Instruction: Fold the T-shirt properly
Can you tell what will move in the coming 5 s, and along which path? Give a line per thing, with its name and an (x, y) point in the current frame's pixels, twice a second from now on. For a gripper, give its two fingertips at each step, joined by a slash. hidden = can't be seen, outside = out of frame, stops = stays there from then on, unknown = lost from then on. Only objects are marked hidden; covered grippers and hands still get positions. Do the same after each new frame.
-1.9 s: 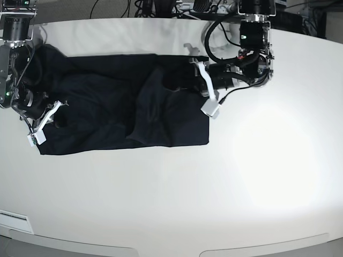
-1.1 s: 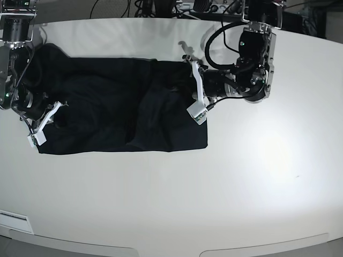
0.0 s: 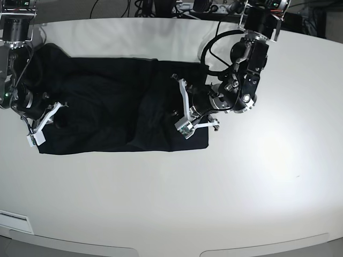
black T-shirt: (118, 104) (118, 106) (125, 106) (118, 105) (100, 106) (91, 115) (116, 118) (135, 116) (163, 114) (180, 112) (180, 112)
robot's left gripper: (167, 113)/(167, 113) (177, 112)/(177, 111) (193, 110)/(192, 109) (193, 109)/(192, 109) (200, 115)/(195, 109) (209, 112)/(200, 102) (208, 107)/(200, 97) (208, 108)/(200, 98) (210, 120)/(202, 109) (259, 151)/(248, 143) (260, 151)/(250, 143)
robot's right gripper: (71, 116)/(70, 116) (71, 134)/(59, 137) (53, 111)/(44, 110) (82, 107)/(77, 107) (42, 117)/(41, 117) (45, 142)/(43, 143) (90, 140)/(88, 141) (127, 139)/(125, 140) (222, 79)/(216, 100) (219, 111)/(209, 132) (211, 131)/(209, 133)

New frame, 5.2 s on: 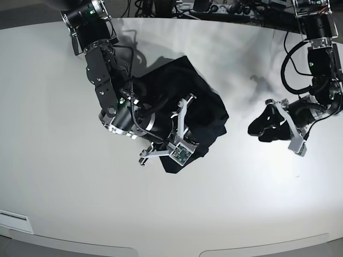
black T-shirt: (180, 112) (178, 111) (193, 96) (194, 96) (198, 93) (200, 90) (202, 91) (205, 93) stops
robot's left gripper: (259, 142)/(249, 135) (258, 136)/(248, 129) (258, 137)/(248, 130) (258, 137)/(248, 130) (258, 137)/(248, 130) (262, 136)/(252, 128) (263, 136)/(253, 128) (262, 136)/(252, 128) (271, 134)/(262, 126) (295, 144)/(294, 143) (213, 64)/(213, 63)
robot's right gripper: (201, 142)/(200, 143) (163, 129)/(162, 130) (184, 108)/(183, 108) (188, 90)/(188, 91) (233, 48)/(233, 49) (201, 121)/(201, 122) (193, 95)/(192, 96) (227, 113)/(227, 114) (257, 144)/(256, 145) (211, 161)/(210, 161) (177, 149)/(177, 149)

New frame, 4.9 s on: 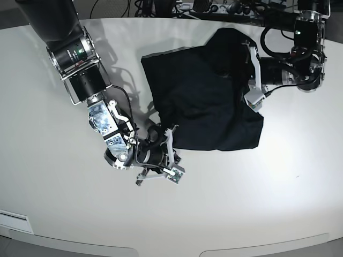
black T-shirt: (206, 94) (206, 96) (198, 109) (196, 102) (186, 97) (198, 114) (182, 113) stops
robot's left gripper: (214, 74)/(214, 74) (224, 60)/(224, 59) (222, 70)/(222, 70) (214, 52)/(214, 51) (216, 70)/(216, 69) (231, 129)/(231, 129) (206, 139)/(206, 139) (221, 141)/(221, 141) (231, 61)/(231, 61) outside outside
robot's right gripper: (186, 163)/(186, 163) (156, 125)/(156, 126) (148, 141)/(147, 142) (187, 164)/(187, 165) (165, 121)/(164, 121) (135, 90)/(135, 90) (148, 87)/(148, 88) (141, 93)/(141, 94) (108, 45)/(107, 45) outside outside

